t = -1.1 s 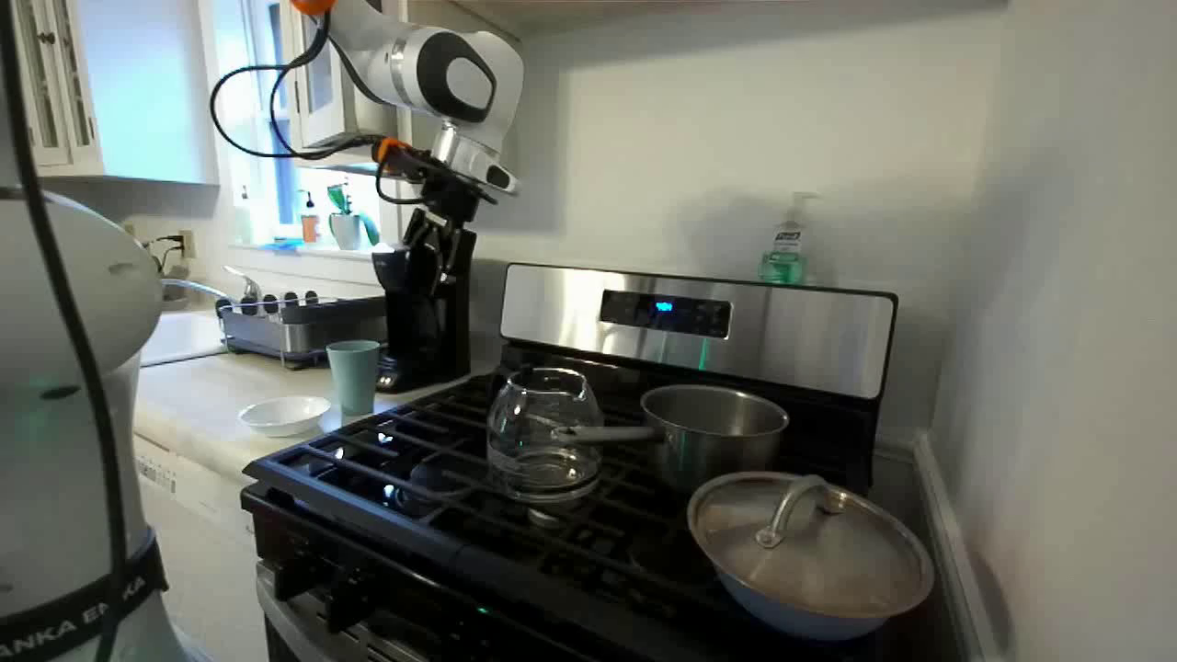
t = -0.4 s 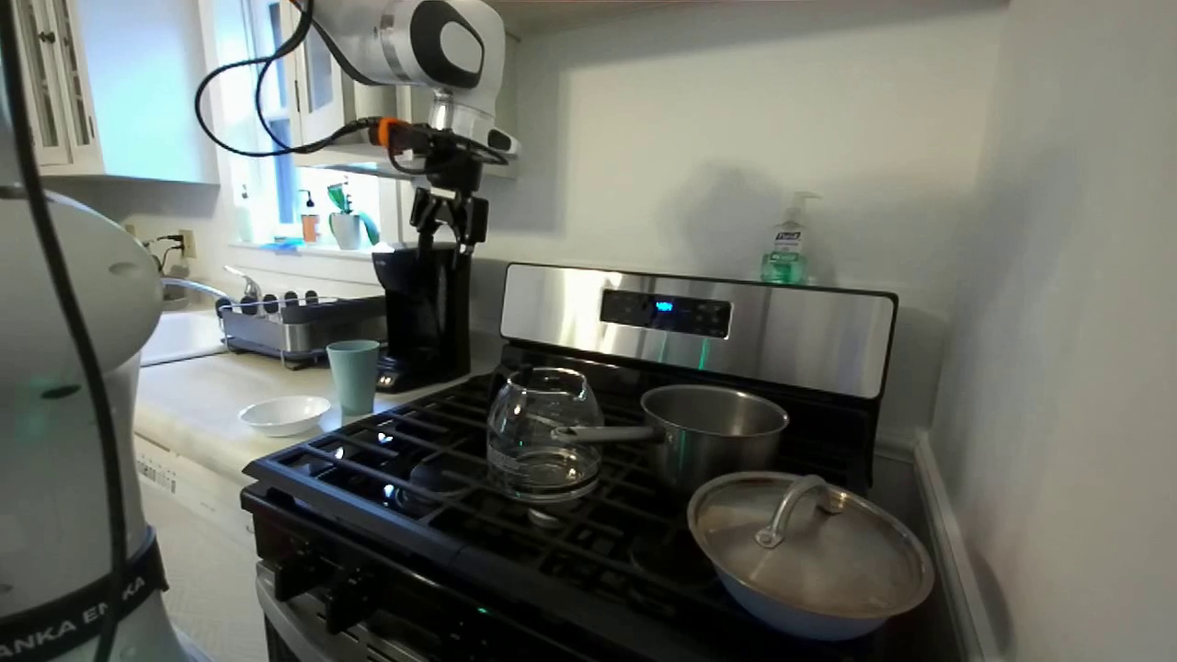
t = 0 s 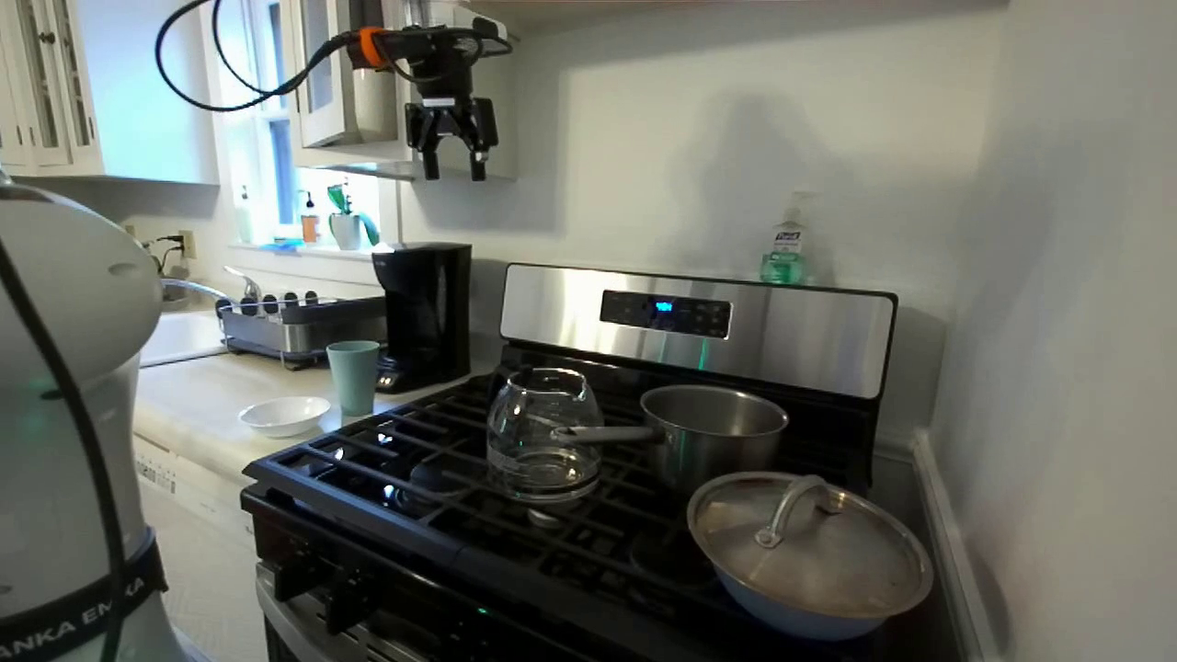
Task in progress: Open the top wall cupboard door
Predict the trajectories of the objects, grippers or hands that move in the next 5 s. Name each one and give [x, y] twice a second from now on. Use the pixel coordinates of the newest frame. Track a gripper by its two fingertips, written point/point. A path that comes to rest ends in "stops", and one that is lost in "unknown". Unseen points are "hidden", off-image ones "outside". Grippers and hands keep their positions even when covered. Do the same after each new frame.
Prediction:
white glass-paned cupboard door: [320, 70] [320, 70] [320, 70] [320, 70] [320, 70] [320, 70] [320, 70] [310, 70] [296, 70] [279, 68] [268, 68]
gripper: [479, 180]/[437, 180] [480, 131]/[428, 132] [471, 124]/[416, 122] [462, 123]/[406, 120] [430, 100]/[384, 102] [381, 84]/[364, 84] [367, 90]/[366, 90] [350, 90]/[349, 90] [311, 79]/[310, 79] [276, 78]/[275, 78] [261, 74]/[261, 74]

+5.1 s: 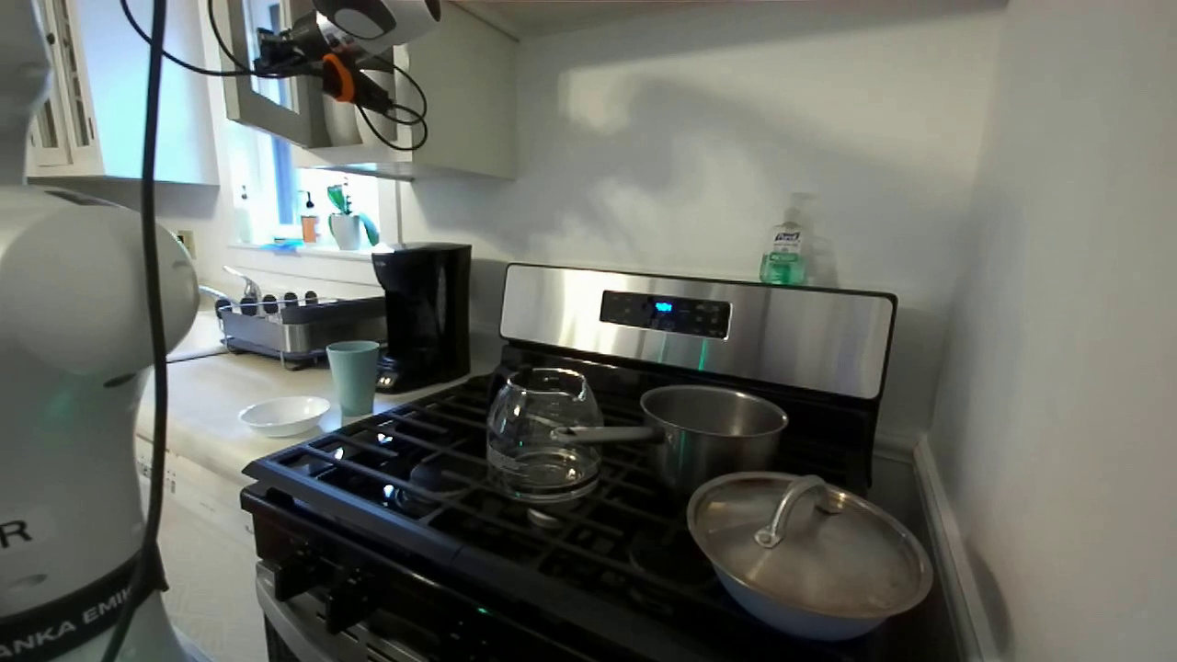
white glass-paned cupboard door: [265, 68] [256, 68] [249, 68] [248, 68] [242, 68] [233, 68] [227, 68] [222, 68] stops
gripper: [258, 71]/[258, 71] [252, 57]/[252, 56] [259, 61]/[258, 61] [245, 59]/[244, 58] [234, 60]/[233, 60] [204, 55]/[204, 55] [181, 55]/[181, 55] [192, 51]/[192, 51] [199, 57]/[195, 54] [226, 84]/[194, 56] [239, 84]/[190, 49]

